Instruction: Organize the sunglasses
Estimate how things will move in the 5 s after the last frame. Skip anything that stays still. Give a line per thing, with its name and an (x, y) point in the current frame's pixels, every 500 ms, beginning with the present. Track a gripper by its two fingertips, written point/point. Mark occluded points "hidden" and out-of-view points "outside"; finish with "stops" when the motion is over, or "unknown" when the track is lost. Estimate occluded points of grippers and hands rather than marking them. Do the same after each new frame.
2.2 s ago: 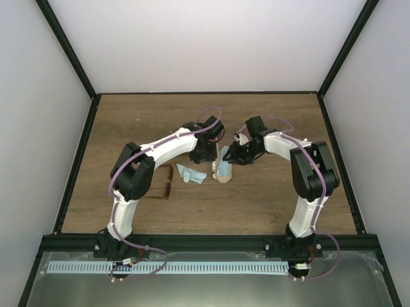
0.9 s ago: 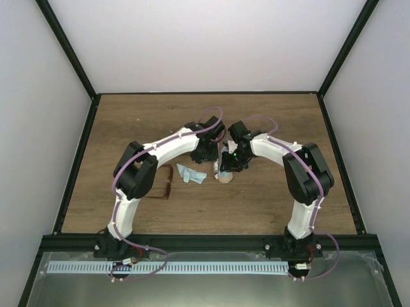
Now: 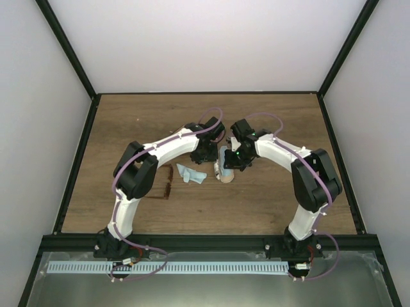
right gripper: (225, 167)/(227, 168) (225, 168)/(228, 170) (223, 171)/(226, 172) (222, 171)/(225, 173) (222, 171)/(225, 173) (223, 173)/(226, 175) (223, 176)/(226, 178) (224, 177)/(227, 179) (227, 164)/(230, 165) (232, 151)/(236, 152) (230, 153)/(233, 154)

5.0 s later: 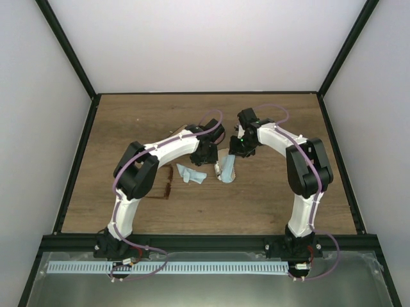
striped glasses case: (225, 165) (224, 165) (224, 165) (224, 165) (224, 165) (224, 165) (223, 165) (221, 165) (219, 165) stops
left gripper: (216, 161)/(213, 162) (215, 162)/(212, 163) (215, 162)/(212, 163) (215, 162)/(212, 163) (215, 162)/(212, 163) (215, 162)/(212, 163) (215, 162)/(212, 163) (213, 161)/(210, 162) (211, 161)/(208, 162) (210, 160)/(206, 161) (207, 156)/(203, 157)
right gripper: (230, 153)/(233, 154) (231, 155)/(234, 157) (231, 153)/(234, 154) (227, 152)/(231, 153) (226, 154)/(229, 155) (225, 157)/(229, 158) (224, 154)/(228, 156) (225, 148)/(228, 149) (226, 141)/(229, 143) (226, 134)/(230, 137) (219, 137)/(224, 139)

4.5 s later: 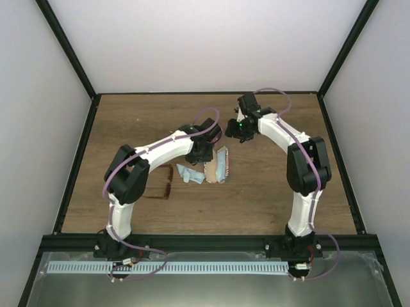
pink sunglasses: (215, 133) (214, 135) (210, 136) (206, 136) (204, 136) (204, 136) (206, 135) (214, 135) (221, 133) (225, 132) (230, 132)
left gripper: (209, 160)/(206, 161) (207, 156)/(203, 157) (202, 153)/(198, 155) (196, 152)/(192, 154) (194, 151)/(190, 152) (192, 150)/(188, 152) (190, 150)/(186, 151) (190, 148)/(186, 149) (193, 146)/(189, 147) (202, 136)/(198, 137) (210, 127)/(206, 128)
right gripper: (226, 134)/(230, 136) (219, 137)/(223, 140) (212, 136)/(217, 138) (206, 131)/(212, 134) (207, 131)/(213, 134) (203, 129)/(209, 131) (203, 132)/(208, 134) (213, 131)/(216, 132) (220, 130)/(223, 131) (224, 129)/(227, 131) (230, 129)/(232, 131)

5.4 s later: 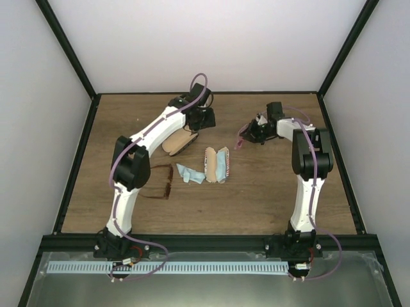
left gripper: (213, 125)/(209, 127) (217, 126)/(213, 127) (218, 128)/(214, 129) (218, 128)/(214, 129) (218, 129)/(214, 130) (218, 129)/(214, 130) (217, 132)/(213, 133) (216, 134)/(212, 136) (211, 136)/(207, 137) (201, 136)/(197, 137) (197, 139)/(193, 140)
right gripper: (240, 134)/(242, 137) (240, 137)/(247, 143) (242, 138)/(248, 143) (240, 130)/(245, 134) (235, 135)/(241, 139) (235, 136)/(240, 141) (233, 135)/(239, 139) (231, 135)/(238, 138) (232, 137)/(238, 139) (234, 141)/(239, 143) (236, 143)/(240, 144)

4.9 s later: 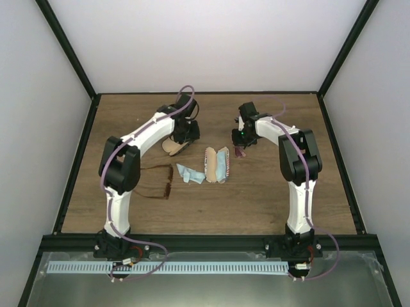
striped glasses case: (217, 165) (217, 165) (218, 165) (219, 165) (220, 165) (222, 165) (225, 165) stops
pink sunglasses: (239, 145) (239, 139) (238, 135) (234, 135) (232, 138) (231, 148) (231, 159) (230, 165) stops
left gripper: (196, 138)/(192, 139) (202, 145)/(198, 147) (206, 152)/(202, 153) (208, 157)/(204, 158) (211, 160)/(207, 162) (214, 160)/(210, 162) (217, 160)/(213, 161) stops
right gripper: (236, 144)/(240, 145) (236, 138)/(240, 140) (235, 135)/(239, 136) (232, 135)/(236, 137) (230, 139)/(233, 140) (229, 148)/(232, 150) (228, 158)/(231, 160) (227, 164)/(230, 165) (226, 163)/(229, 165) (224, 163)/(229, 165) (225, 157)/(230, 159)

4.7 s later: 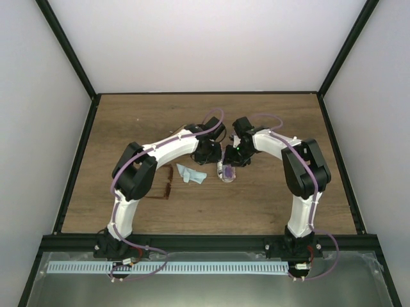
right gripper: (224, 163)/(229, 165) (225, 153)/(231, 155) (225, 161)/(229, 163) (227, 162)/(231, 164) (233, 158)/(236, 160) (230, 164)/(233, 166) (228, 168)/(231, 170) (227, 169)/(229, 171) (225, 169)/(228, 171) (229, 162)/(233, 164) (227, 160)/(237, 165)

